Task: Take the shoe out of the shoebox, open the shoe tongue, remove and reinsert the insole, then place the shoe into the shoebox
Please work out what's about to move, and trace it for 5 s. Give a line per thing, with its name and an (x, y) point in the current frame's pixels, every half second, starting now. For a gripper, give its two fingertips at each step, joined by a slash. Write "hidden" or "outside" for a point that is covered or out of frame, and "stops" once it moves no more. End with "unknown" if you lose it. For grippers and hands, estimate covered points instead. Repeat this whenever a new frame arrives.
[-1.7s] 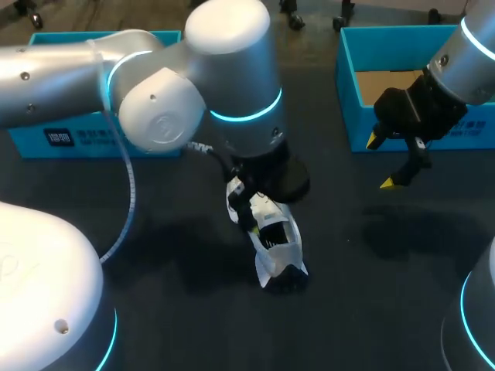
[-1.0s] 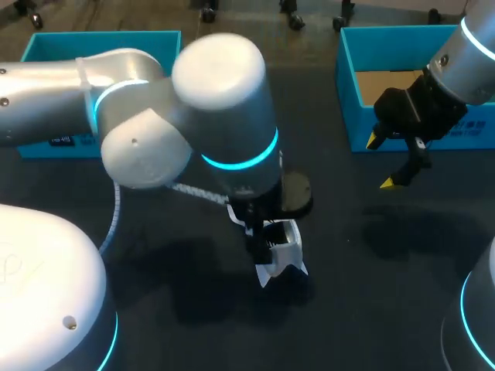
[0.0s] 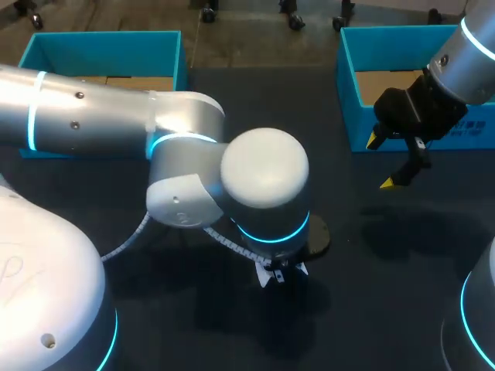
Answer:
white and beige sneaker: (268, 234) (268, 230) (268, 226) (266, 216) (263, 170) (269, 133) (239, 102) (199, 75) (163, 61) (140, 52) (134, 50)
robot's left gripper: (275, 250)/(290, 291) (279, 260)/(293, 293) (285, 274)/(289, 283) (281, 260)/(284, 269) (277, 224)/(279, 233) (276, 189)/(277, 198) (242, 152)/(241, 159) (185, 120)/(184, 126) (138, 99)/(135, 105) (117, 89)/(114, 94) (118, 89)/(115, 93)

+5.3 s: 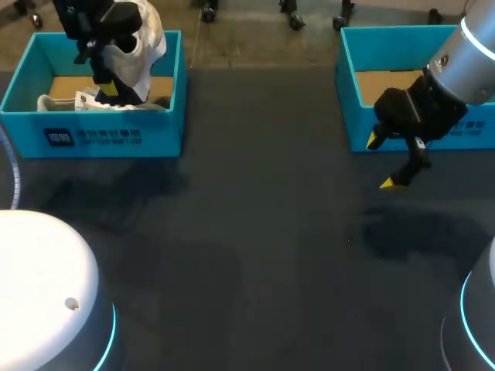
white and beige sneaker: (134, 50) (97, 38) (63, 21) (53, 14) (61, 20) (69, 31) (76, 40) (80, 38) (84, 36) (93, 47) (103, 59)
robot's left gripper: (117, 89)/(114, 94) (88, 77)/(87, 82) (50, 55)/(49, 59) (32, 46)/(29, 50) (16, 43)/(10, 46) (6, 40)/outside (4, 41)/outside (13, 38)/(6, 37) (22, 38)/(15, 37) (36, 47)/(30, 46) (47, 63)/(41, 63)

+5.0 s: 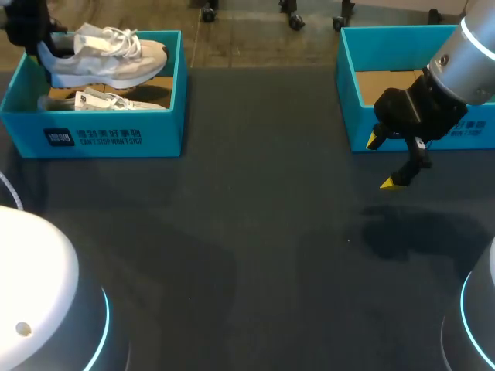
white and beige sneaker: (103, 59) (106, 67) (108, 73) (111, 78) (113, 83) stops
robot's left gripper: (47, 63)/(41, 63) (51, 71)/(45, 70) (56, 78)/(51, 77) (61, 86)/(55, 85) (70, 85)/(48, 83) (67, 72)/(50, 71) (55, 65)/(37, 64) (41, 80)/(19, 80) (44, 99)/(23, 97) (51, 109)/(28, 107) (52, 119)/(34, 118)

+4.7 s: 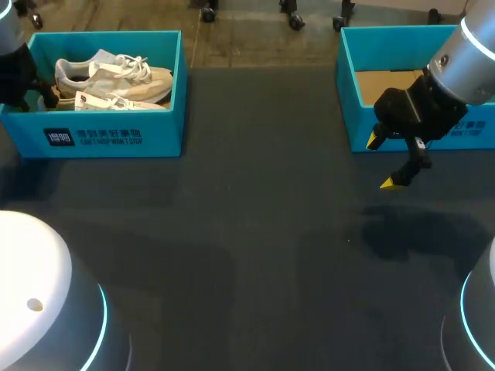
white sneaker with black N logo: (104, 117) (101, 104) (98, 92) (94, 79) (92, 53) (89, 27) (95, 30) (105, 39) (127, 68) (158, 97) (191, 126)
robot's left gripper: (52, 114)/(29, 112) (49, 118)/(40, 118) (43, 114)/(39, 113) (36, 91)/(32, 90) (29, 63)/(24, 62) (23, 35)/(18, 34) (25, 35)/(20, 34) (33, 43)/(29, 42) (53, 72)/(48, 71) (76, 102)/(71, 101) (104, 131)/(99, 130)

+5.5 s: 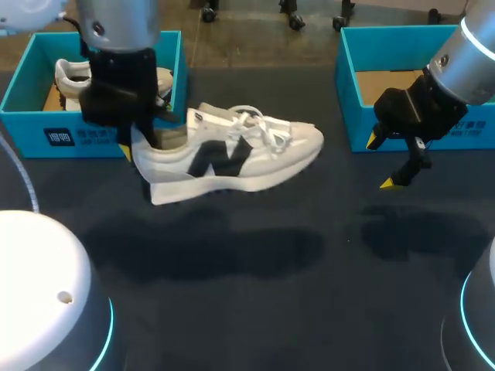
white sneaker with black N logo: (224, 155) (237, 177) (240, 199) (240, 215) (242, 224) (244, 228) stops
robot's left gripper: (140, 160)/(134, 159) (157, 180)/(152, 178) (166, 199)/(162, 198) (171, 213)/(167, 211) (175, 219)/(171, 217) (177, 222)/(171, 219) (193, 225)/(161, 212) (193, 214)/(154, 201) (184, 198)/(142, 195) (167, 181)/(124, 191) (146, 188)/(104, 203)

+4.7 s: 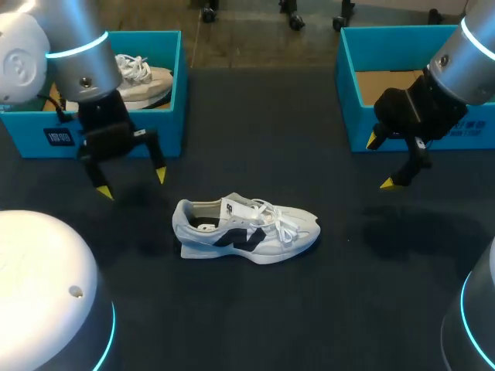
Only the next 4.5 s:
robot's left gripper: (159, 181)/(116, 195) (145, 188)/(103, 203) (144, 180)/(103, 199) (136, 171)/(104, 199) (130, 170)/(108, 203) (127, 171)/(112, 206) (128, 182)/(118, 218) (148, 197)/(140, 232) (170, 209)/(165, 243) (182, 214)/(179, 248)

